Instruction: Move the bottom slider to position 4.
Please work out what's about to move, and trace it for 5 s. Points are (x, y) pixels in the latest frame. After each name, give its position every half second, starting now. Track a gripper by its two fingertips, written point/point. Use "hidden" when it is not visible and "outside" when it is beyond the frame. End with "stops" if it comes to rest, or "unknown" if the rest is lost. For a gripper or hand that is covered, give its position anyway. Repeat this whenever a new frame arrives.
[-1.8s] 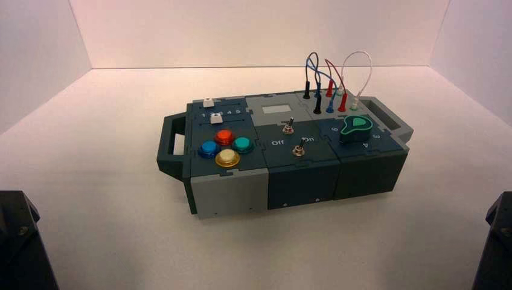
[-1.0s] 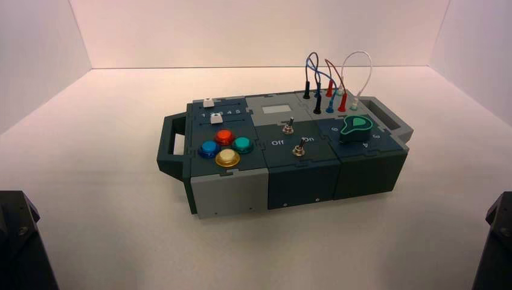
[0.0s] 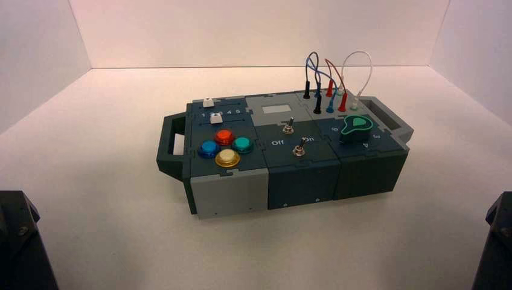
robot's left gripper: outside outside (129, 4)/(130, 4) (145, 19)/(146, 19) (169, 51)/(170, 51) (184, 73)/(184, 73) (195, 90)/(195, 90) (196, 118)/(197, 118) (204, 113)/(205, 113) (211, 119)/(212, 119) (219, 117)/(220, 117)
robot's right gripper: outside (351, 10)/(351, 10) (325, 48)/(325, 48) (298, 71)/(298, 71) (283, 87)/(283, 86) (275, 89)/(275, 89) (275, 89)/(275, 89) (275, 89)/(275, 89) (274, 87)/(274, 87) stops

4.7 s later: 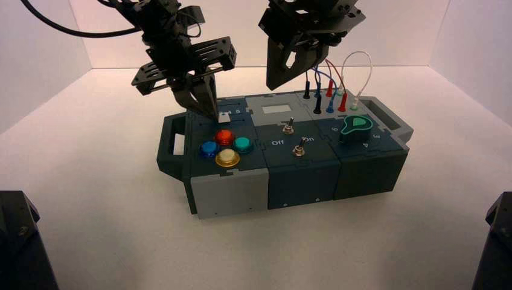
robot's left gripper: (216, 117)/(216, 117) (220, 118)/(220, 118) (224, 118)/(224, 118) (220, 119)/(221, 119) (231, 96)/(231, 96) (234, 106)/(235, 106) (238, 102)/(239, 102) (239, 103)/(239, 103) (240, 102)/(240, 102) (243, 100)/(243, 100) (242, 106)/(242, 106)
robot's right gripper: (274, 83)/(274, 83) (274, 83)/(274, 83) (274, 84)/(274, 84) (279, 78)/(279, 78) (280, 76)/(280, 76) (287, 75)/(287, 75) (318, 62)/(319, 62) (306, 77)/(306, 77) (297, 75)/(298, 75) (300, 82)/(300, 82) (300, 81)/(301, 81)

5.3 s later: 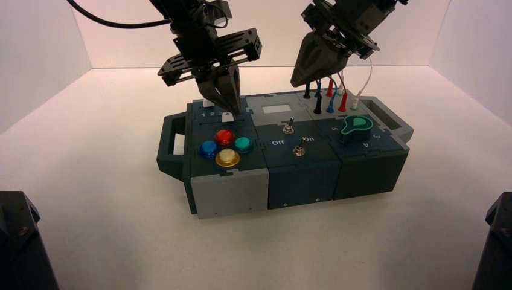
robot's left gripper: (242, 109)/(242, 109) (242, 109)/(242, 109) (241, 111)/(241, 111) (244, 88)/(244, 88) (238, 50)/(239, 50) (212, 71)/(213, 71) (217, 99)/(218, 99) (222, 108)/(222, 108) (223, 110)/(223, 110) stops
robot's right gripper: (300, 81)/(301, 81) (300, 81)/(301, 81) (300, 81)/(301, 81) (300, 81)/(300, 81) (305, 66)/(305, 66) (314, 54)/(314, 54) stops

